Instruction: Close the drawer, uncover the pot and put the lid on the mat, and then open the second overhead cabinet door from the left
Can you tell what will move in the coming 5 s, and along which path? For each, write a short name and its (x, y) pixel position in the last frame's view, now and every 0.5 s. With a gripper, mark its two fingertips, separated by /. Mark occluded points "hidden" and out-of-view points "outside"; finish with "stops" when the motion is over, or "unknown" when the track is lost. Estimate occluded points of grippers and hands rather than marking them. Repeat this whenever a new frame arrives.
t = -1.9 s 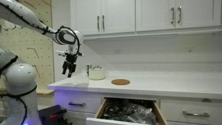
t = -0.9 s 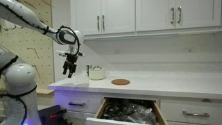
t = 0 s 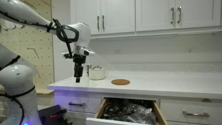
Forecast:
gripper: (78, 82)/(76, 77) (85, 86)/(84, 80) (89, 92)/(89, 86) (92, 103)/(94, 94) (93, 115)/(96, 104) outside/(97, 114) outside/(100, 123) outside outside outside outside

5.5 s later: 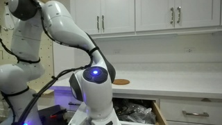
white drawer with metal handle: (128, 114) (128, 114) (128, 114) (129, 114) (130, 113) (131, 113) (131, 112) (131, 111) (130, 109) stops
gripper: outside outside outside outside outside (115, 120)/(115, 119) (114, 114)/(114, 114) (114, 110)/(114, 110) (115, 106)/(115, 106) (116, 104)/(116, 104) (117, 105)/(116, 103)

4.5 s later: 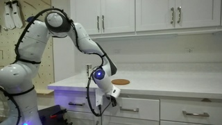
gripper: (116, 104)/(116, 104) (116, 105)/(116, 103) (115, 107)/(112, 101) (107, 113)/(104, 104) (110, 120)/(107, 111) (109, 95)/(104, 90) (99, 63)/(95, 63) (98, 61)/(92, 60) (94, 64)/(88, 62) (95, 64)/(88, 63) (98, 65)/(91, 65)

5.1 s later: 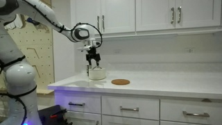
gripper: (98, 65)/(91, 65) (97, 66)/(90, 66) (96, 65)/(89, 65) (97, 63)/(91, 63) (98, 63)/(93, 63) (99, 65)/(94, 64) (101, 66)/(96, 66) (102, 67)/(97, 67) (102, 67)/(97, 67) stops

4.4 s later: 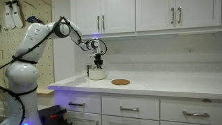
cream pot lid with metal handle: (97, 68) (97, 68) (98, 68) (98, 68) (98, 68) (98, 66) (98, 66) (100, 66) (103, 66) (107, 66) (110, 68)
gripper: (101, 68)/(98, 68) (100, 68)/(99, 68) (100, 68)/(99, 68) (100, 68)/(99, 68) (100, 68)/(99, 67) (100, 66)/(99, 66) (101, 66)/(100, 66) (102, 66)/(101, 66) (106, 66)/(105, 66) (110, 66)/(109, 66) (114, 66)/(113, 66)

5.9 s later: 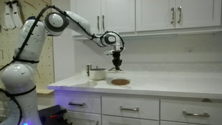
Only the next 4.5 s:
cream pot lid with metal handle: (115, 71) (116, 73) (117, 76) (118, 78) (119, 80) stops
gripper: (118, 70)/(117, 69) (118, 73)/(117, 73) (119, 74)/(117, 74) (121, 77)/(119, 76) (122, 78)/(120, 78) (123, 78)/(120, 77) (125, 76)/(119, 75) (123, 72)/(116, 71) (121, 64)/(113, 63) (116, 58)/(107, 56)

